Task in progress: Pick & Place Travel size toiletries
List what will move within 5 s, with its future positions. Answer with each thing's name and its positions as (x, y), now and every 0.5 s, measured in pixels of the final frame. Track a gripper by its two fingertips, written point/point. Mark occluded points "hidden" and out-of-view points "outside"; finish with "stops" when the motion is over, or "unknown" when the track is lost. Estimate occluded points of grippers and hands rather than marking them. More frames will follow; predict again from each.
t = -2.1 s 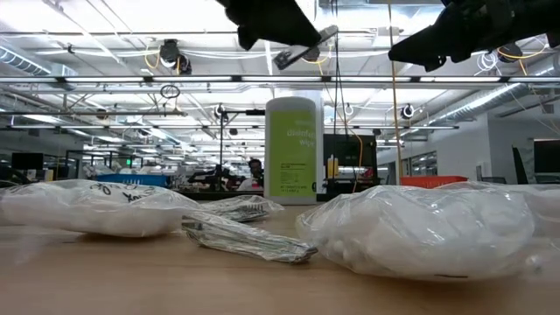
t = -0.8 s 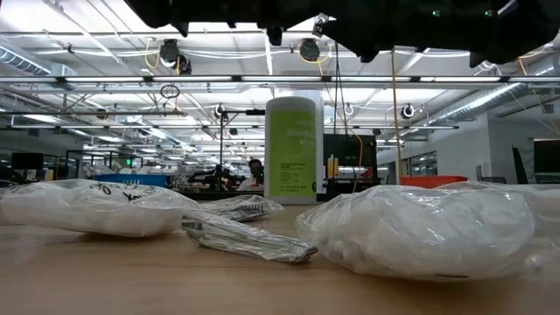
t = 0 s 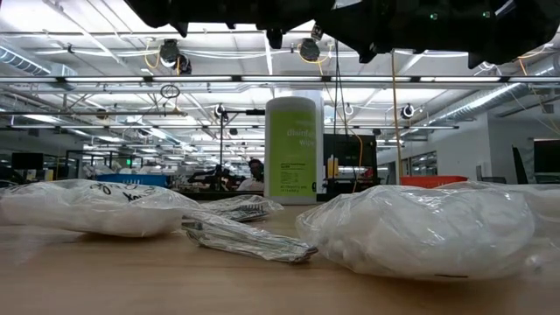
wrapped metal nail clipper: (322, 18) (333, 42) (370, 97) (413, 135) (436, 153) hidden hidden hidden hidden hidden hidden
wrapped metal nail clipper: (248, 238) (248, 238) (248, 238) (248, 238) (248, 238) (248, 238) (248, 238) (248, 238) (248, 238) (250, 235) (275, 233)
clear bag of cotton balls: (424, 232) (424, 232) (424, 232) (424, 232) (424, 232) (424, 232) (424, 232) (424, 232) (424, 232) (424, 232) (438, 230)
robot's left gripper: (332, 2)/(332, 1) (319, 17)/outside (263, 47)/(268, 31) (234, 122)/(243, 112) (236, 118)/(246, 107) (236, 119)/(246, 107) (248, 79)/(230, 66) (251, 120)/(221, 109) (236, 212)/(191, 206) (224, 241)/(188, 249) (227, 248)/(199, 255)
robot's right gripper: (312, 22)/(312, 23) (314, 63)/(315, 63) (360, 106)/(361, 106) (416, 147)/(418, 147) (433, 160)/(438, 159) (418, 157)/(433, 155) (392, 137)/(403, 140) (382, 124)/(391, 130) (380, 121)/(388, 128) (376, 113)/(384, 120) (376, 112)/(383, 120)

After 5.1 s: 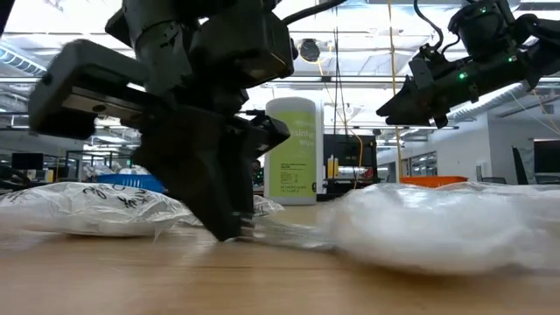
wrapped metal nail clipper: (282, 233) (296, 108) (315, 85) (319, 81) (321, 82) (336, 92) (351, 102) (384, 118) (425, 143) hidden hidden
clear bag of cotton balls: (442, 229) (455, 226) stops
robot's left gripper: (223, 249)/(208, 252) (279, 119)/(276, 121) (308, 84)/(309, 86) (318, 83)/(319, 85) (317, 85)/(318, 88) (317, 84)/(319, 87) (315, 31)/(324, 22) (246, 53)/(250, 42) (221, 65)/(226, 54) (223, 72)/(228, 61) (223, 72)/(228, 61)
robot's right gripper: (376, 112)/(383, 120) (373, 104)/(380, 114) (366, 70)/(365, 85) (340, 70)/(340, 89) (329, 70)/(329, 79) (329, 76)/(329, 78) (332, 88)/(332, 89) (382, 117)/(383, 118) (427, 143)/(429, 143) (426, 149)/(438, 144) (384, 138)/(392, 141)

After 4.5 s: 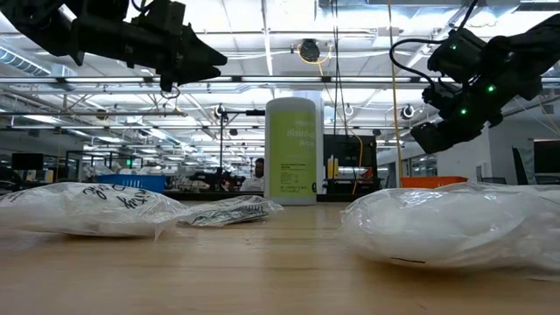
wrapped oval hairbrush: hidden hidden hidden hidden hidden (392, 106) (379, 31) (389, 18) (399, 6) (401, 3) (395, 6)
robot's left gripper: (223, 72)/(228, 61) (223, 72)/(228, 61) (223, 72)/(228, 61) (223, 72)/(228, 62) (222, 73)/(228, 63) (222, 75)/(227, 64) (232, 49)/(227, 42) (315, 7)/outside outside outside outside
robot's right gripper: (426, 149)/(438, 144) (384, 138)/(392, 141) (427, 187)/(420, 190) (443, 225)/(438, 220) (427, 200)/(427, 200) (383, 89)/(383, 89) (376, 4)/(376, 4) outside outside outside outside

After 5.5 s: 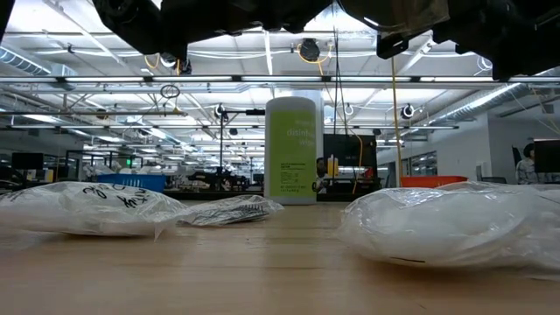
wrapped oval hairbrush: (393, 7) (379, 5) (365, 3) (125, 61) hidden hidden hidden hidden hidden hidden hidden
robot's left gripper: outside outside outside (137, 47)/(136, 45) outside outside outside outside outside outside outside
robot's right gripper: outside outside outside (364, 9)/(346, 33) outside/(349, 20) (364, 10)/(350, 31) (364, 10)/(350, 31) (364, 5)/(350, 24) outside/(351, 20) outside/(354, 10) outside/(353, 10)

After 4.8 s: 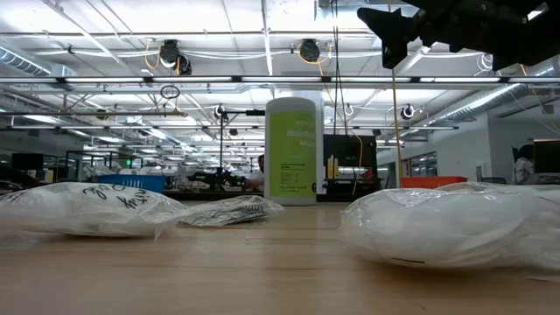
wrapped oval hairbrush: hidden hidden hidden (170, 206) (170, 206) (172, 207) (160, 192) hidden hidden hidden hidden
robot's left gripper: outside outside (74, 145)/(86, 137) (105, 216)/(119, 208) (146, 194)/(157, 179) (148, 218)/(158, 207) (149, 216)/(150, 215) (132, 108)/(132, 107) outside outside outside
robot's right gripper: outside/(354, 10) outside/(353, 13) outside/(357, 15) outside outside outside outside outside/(372, 1) stops

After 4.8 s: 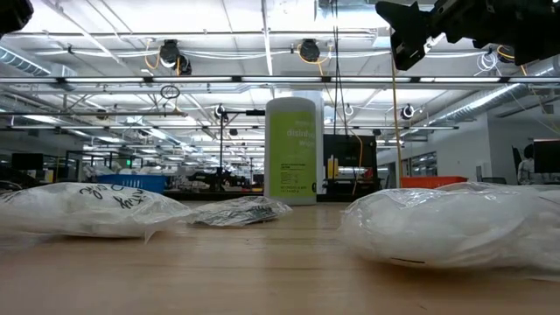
robot's left gripper: outside outside outside (198, 52)/(196, 20) (234, 181)/(242, 177) (235, 217)/(245, 218) (237, 215)/(237, 215) (173, 70)/(173, 70) outside outside outside

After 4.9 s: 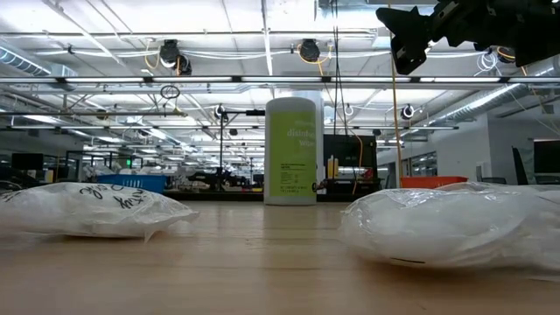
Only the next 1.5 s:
robot's left gripper: outside outside outside (264, 57)/(264, 49)
robot's right gripper: outside/(373, 10) outside/(372, 8) (411, 28)/(392, 55) (494, 178)/(466, 182)

